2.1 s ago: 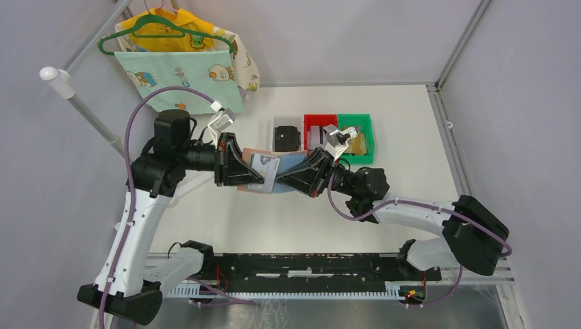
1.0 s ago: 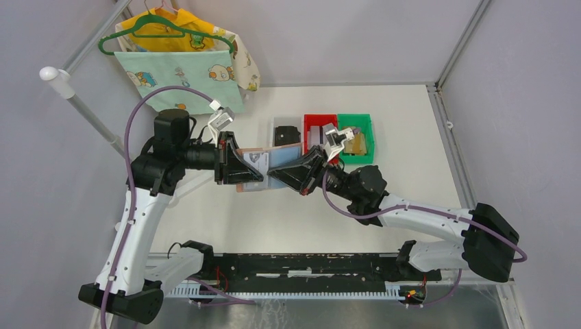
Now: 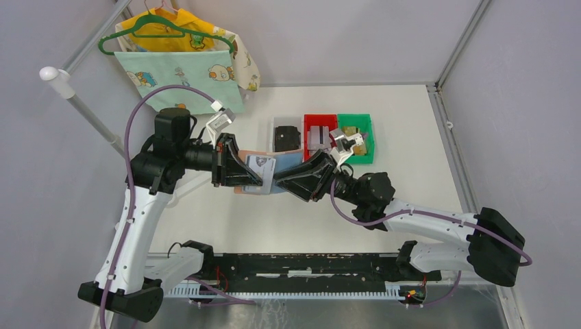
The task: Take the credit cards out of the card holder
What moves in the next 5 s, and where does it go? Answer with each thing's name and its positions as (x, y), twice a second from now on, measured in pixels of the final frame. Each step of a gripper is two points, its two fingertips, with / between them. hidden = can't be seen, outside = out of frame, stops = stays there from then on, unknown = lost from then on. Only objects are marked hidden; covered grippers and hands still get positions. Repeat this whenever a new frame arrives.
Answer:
brown card holder: (269, 172) (265, 167) (264, 167) (268, 173) (268, 170) (268, 169) (266, 173) (268, 180) (265, 188) stops
silver credit card: (260, 175) (257, 170) (257, 171) (267, 176) (269, 173) (291, 164) (338, 136) (329, 131) (317, 133) (318, 138) (318, 138)
robot's left gripper: (263, 181)/(263, 181) (262, 175)/(262, 176) (262, 178)/(262, 181) (263, 182)/(262, 184) (263, 178)/(262, 178) (263, 176)/(263, 176) (261, 180)/(261, 181) (257, 187)/(257, 188) (253, 191)/(253, 191) stops
robot's right gripper: (276, 180)/(275, 174) (267, 174)/(267, 169) (268, 172)/(268, 172) (278, 178)/(278, 178) (272, 179)/(270, 174) (300, 160)/(300, 160) (342, 135)/(342, 135) (332, 132)/(332, 132) (318, 131)/(318, 131) (316, 117)/(332, 116) (314, 140)/(326, 125)

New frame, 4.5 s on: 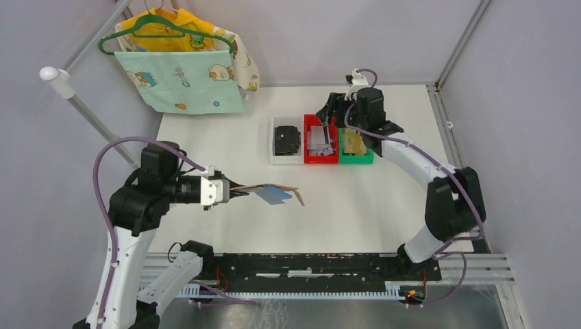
brown card holder: (264, 192) (264, 192) (259, 193) (251, 187) (246, 178) (243, 169) (239, 160) (236, 161) (268, 148) (297, 188) (308, 205)
robot's left gripper: (250, 189)/(250, 190) (250, 192)/(250, 192) (249, 188)/(249, 189) (246, 182)/(246, 182) (246, 172)/(246, 173) (245, 160)/(245, 161) (242, 151)/(242, 151) (242, 153)/(242, 154) (246, 153)/(245, 168) (236, 142)/(247, 165) (228, 162)/(244, 176)
robot's right gripper: (317, 115)/(333, 114) (312, 145)/(324, 129) (278, 211)/(276, 183) (255, 203)/(261, 183) (250, 176)/(259, 170) (251, 171)/(258, 167) (245, 174)/(253, 172) (237, 168)/(240, 168) (261, 162)/(262, 162) (306, 198)/(307, 198) (309, 213)/(327, 208)

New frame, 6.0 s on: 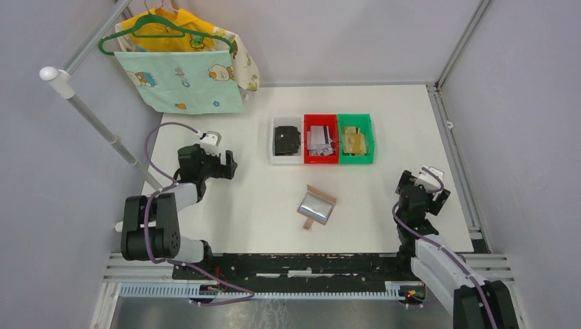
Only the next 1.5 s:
robot's left gripper: (215, 159)/(236, 163) (206, 159)/(229, 161) (203, 155)/(226, 157) (203, 155)/(226, 157)
robot's right gripper: (411, 181)/(437, 193) (410, 163)/(436, 173) (397, 158)/(425, 161) (397, 158)/(425, 161)

